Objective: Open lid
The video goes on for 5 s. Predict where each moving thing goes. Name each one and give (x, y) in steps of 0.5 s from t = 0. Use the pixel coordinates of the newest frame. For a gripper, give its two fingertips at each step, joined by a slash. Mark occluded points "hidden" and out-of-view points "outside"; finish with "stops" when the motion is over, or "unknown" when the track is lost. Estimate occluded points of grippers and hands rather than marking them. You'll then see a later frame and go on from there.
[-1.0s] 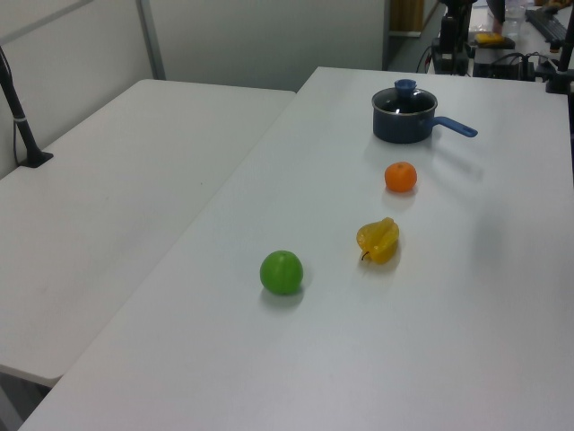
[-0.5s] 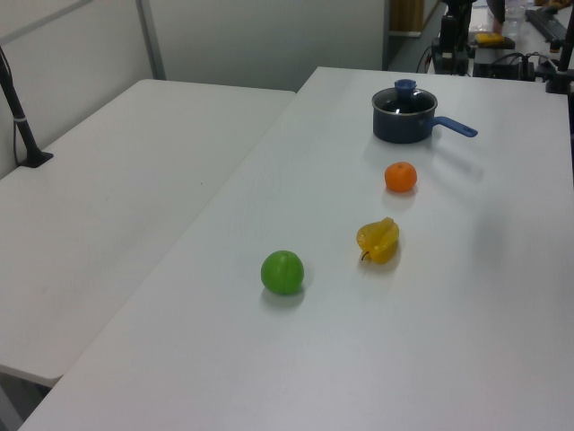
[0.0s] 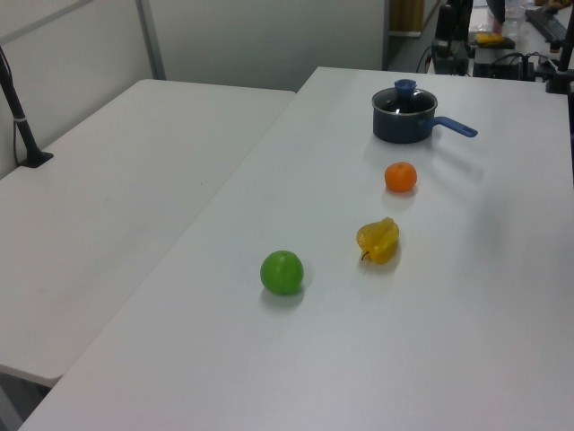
glass lid with blue knob: (404, 99) (404, 99) (404, 99) (404, 99) (404, 99) (404, 99) (403, 99) (403, 97) (402, 94) (390, 117) (377, 164)
gripper: (456, 39)/(442, 55) (450, 37)/(430, 51) (430, 61)/(403, 70) (428, 76)/(401, 85) (423, 80)/(396, 87) (417, 83)/(391, 90) (412, 85)/(394, 90) (412, 83)/(394, 88) (414, 72)/(396, 77) (396, 99)/(380, 107) (378, 145)/(364, 156)

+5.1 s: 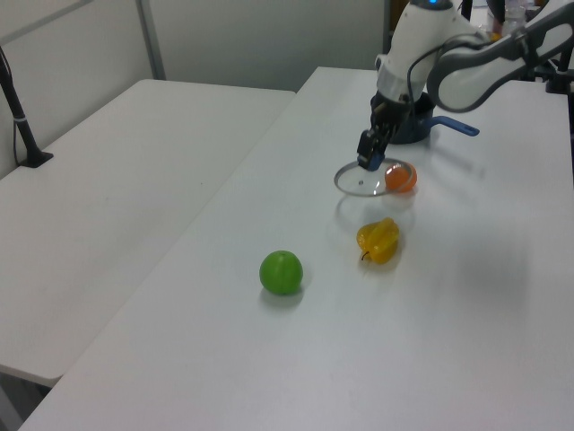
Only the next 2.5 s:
glass lid with blue knob: (374, 175) (365, 194) (357, 203) stops
gripper: (376, 155)/(362, 167) (361, 175)/(348, 187) (361, 184)/(348, 196) (365, 173)/(345, 191) (392, 128)/(377, 150) (452, 71)/(443, 92)

